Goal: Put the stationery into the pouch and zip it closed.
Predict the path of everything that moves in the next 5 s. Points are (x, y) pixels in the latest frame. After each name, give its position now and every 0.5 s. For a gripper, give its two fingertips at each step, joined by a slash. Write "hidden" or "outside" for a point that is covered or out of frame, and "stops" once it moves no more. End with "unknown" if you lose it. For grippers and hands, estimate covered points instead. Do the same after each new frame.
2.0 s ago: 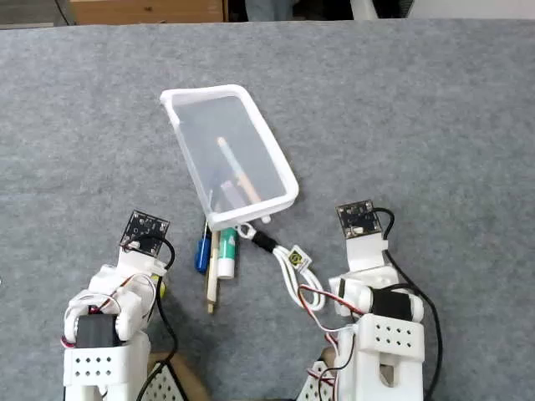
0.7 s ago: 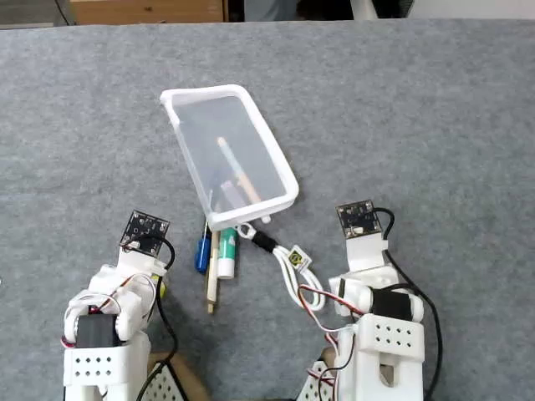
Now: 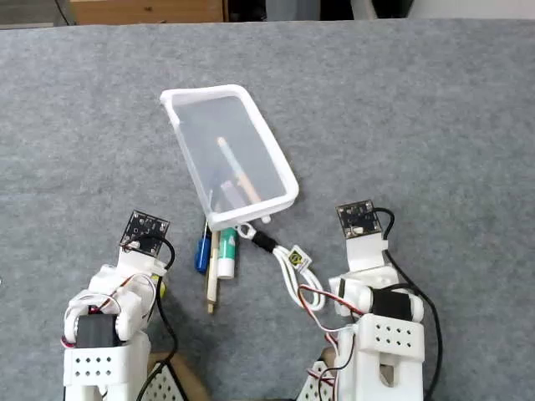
left gripper: (148, 269)/(155, 272) (148, 269)/(155, 272) (171, 272)/(178, 276) (167, 272)/(175, 275) (131, 246)/(139, 247) (127, 245)/(135, 246) (127, 245)/(135, 246) (127, 245)/(135, 246) (127, 245)/(135, 246) (127, 245)/(135, 246) (119, 240)/(130, 241)
right gripper: (349, 263)/(356, 261) (349, 263)/(356, 261) (351, 255)/(359, 253) (357, 241)/(365, 240) (343, 242)/(359, 236) (247, 237)/(272, 221) (239, 231)/(267, 214) (234, 237)/(260, 219) (233, 238)/(256, 221) (236, 233)/(252, 222) (238, 225)/(246, 219)

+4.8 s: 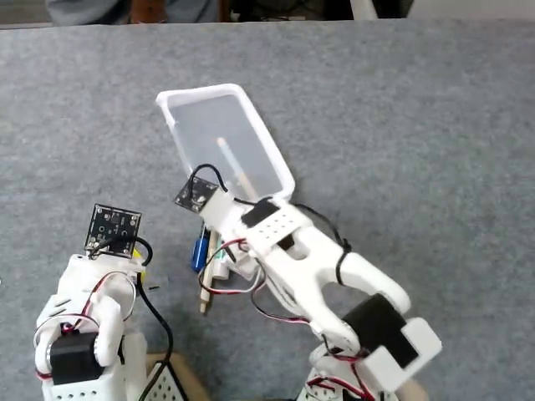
translucent white zipper pouch: (226, 153) (225, 163) (218, 183) (207, 194) (204, 189) (203, 187) (202, 185) (202, 184) (205, 181) (221, 188) (214, 195)
left gripper: (127, 245)/(135, 246) (106, 233)/(124, 234) (87, 226)/(113, 224) (98, 229)/(138, 228) (124, 230)/(175, 232) (138, 224)/(182, 227) (153, 219)/(189, 222) (160, 215)/(198, 219) (166, 210)/(206, 216) (166, 209)/(183, 211) (156, 212)/(164, 213)
right gripper: (239, 229)/(247, 223) (236, 218)/(244, 212) (230, 218)/(238, 212) (220, 221)/(227, 215) (213, 216)/(221, 209) (212, 215)/(219, 208) (210, 214)/(218, 208) (210, 214)/(217, 207) (210, 214)/(217, 207) (209, 215)/(217, 208) (210, 219)/(218, 212)

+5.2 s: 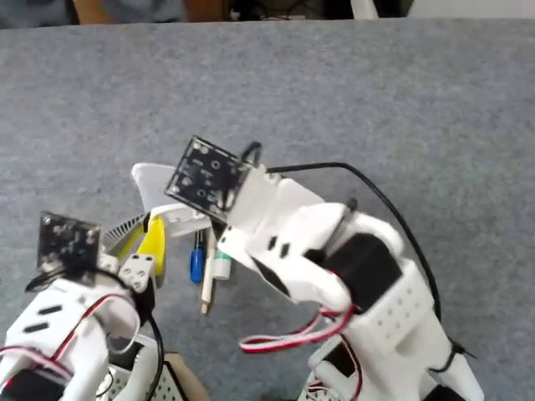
translucent white zipper pouch: (205, 199) (201, 207) (204, 226) (205, 230) (206, 230) (207, 231) (208, 235) (209, 238) (210, 241) stops
left gripper: (149, 214)/(157, 216) (132, 225)/(140, 227) (133, 237)/(140, 239) stops
right gripper: (211, 221)/(218, 214) (220, 227)/(227, 221) (231, 241)/(238, 234) (249, 232)/(256, 225) (269, 218)/(276, 211) (282, 211)/(288, 204) (283, 217)/(290, 210) (285, 223)/(293, 216) (275, 193)/(284, 182) (266, 162)/(275, 149) (267, 179)/(299, 144)

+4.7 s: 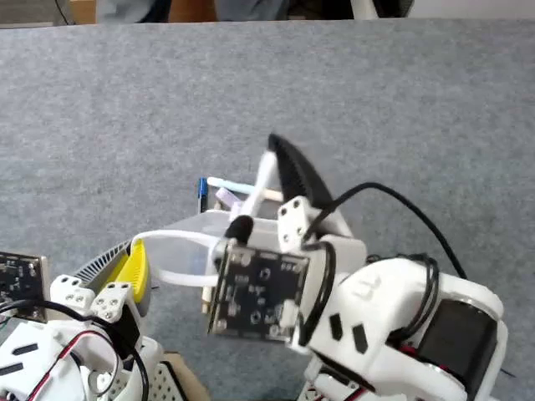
left gripper: (132, 239)/(140, 240) (132, 239)/(140, 240) (133, 239)/(140, 240) (133, 239)/(140, 241) (133, 239)/(140, 241) (132, 239)/(140, 240) (129, 238)/(140, 240) (131, 235)/(153, 238) (137, 228)/(158, 234) (141, 232)/(158, 243) (143, 241)/(155, 255)
right gripper: (262, 150)/(272, 135) (271, 199)/(317, 149) (280, 247)/(362, 163) (269, 276)/(348, 186) (247, 287)/(302, 210) (242, 278)/(279, 219) (246, 272)/(259, 255) (246, 272)/(259, 255) (246, 272)/(259, 255) (246, 274)/(259, 257) (247, 277)/(260, 261)

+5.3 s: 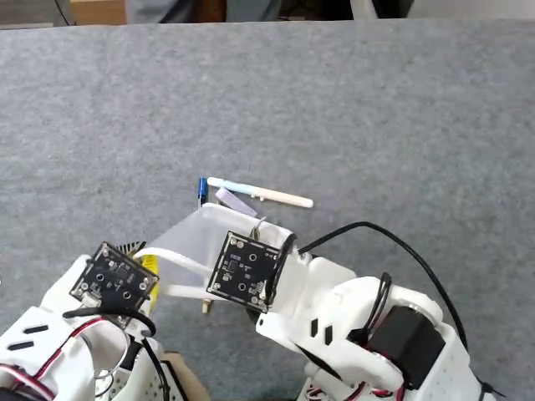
translucent white zipper pouch: (216, 252) (206, 261) (215, 263) (217, 263) (211, 258) (179, 243) (157, 238) (139, 235) (134, 235) stops
green and white glue stick: (226, 246) (226, 246) (238, 249) stops
left gripper: (145, 242)/(153, 254) (135, 246)/(150, 260) (132, 246)/(155, 262) (131, 247)/(152, 261) (129, 247)/(138, 255) (104, 244)/(112, 254) (80, 244)/(91, 251) (61, 244)/(73, 249) stops
right gripper: (247, 277)/(260, 261) (247, 280)/(259, 264) (255, 283)/(267, 267) (256, 284)/(269, 268) (253, 282)/(270, 255) (250, 267)/(280, 202) (260, 239)/(300, 187) (264, 215)/(310, 175) (245, 206)/(278, 174) (229, 197)/(250, 174) (227, 193)/(241, 173)

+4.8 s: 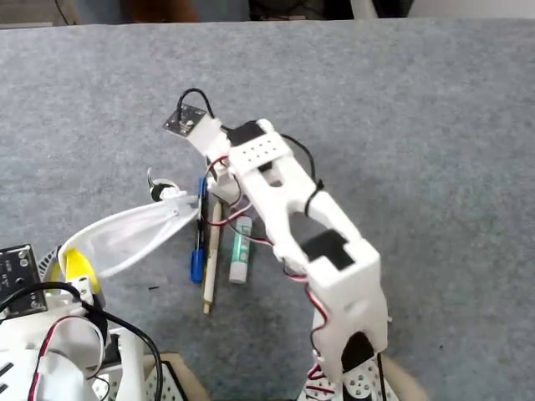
pastel blue and peach pen: hidden hidden (260, 192) (261, 194) (261, 196) (262, 198) (262, 194) hidden hidden (180, 197) (78, 206)
lilac rectangular eraser: hidden (239, 200) (239, 200) (240, 203) (241, 205) (242, 207) (244, 211) (244, 211) (244, 211) hidden hidden
right gripper: (227, 195)/(242, 174) (227, 191)/(239, 171) (227, 190)/(237, 175) (229, 191)/(236, 178) (230, 192)/(236, 181) (232, 192)/(236, 184) (234, 184)/(239, 175) (250, 143)/(257, 136) (235, 143)/(247, 130) (146, 201)/(161, 173) (38, 210)/(54, 177)

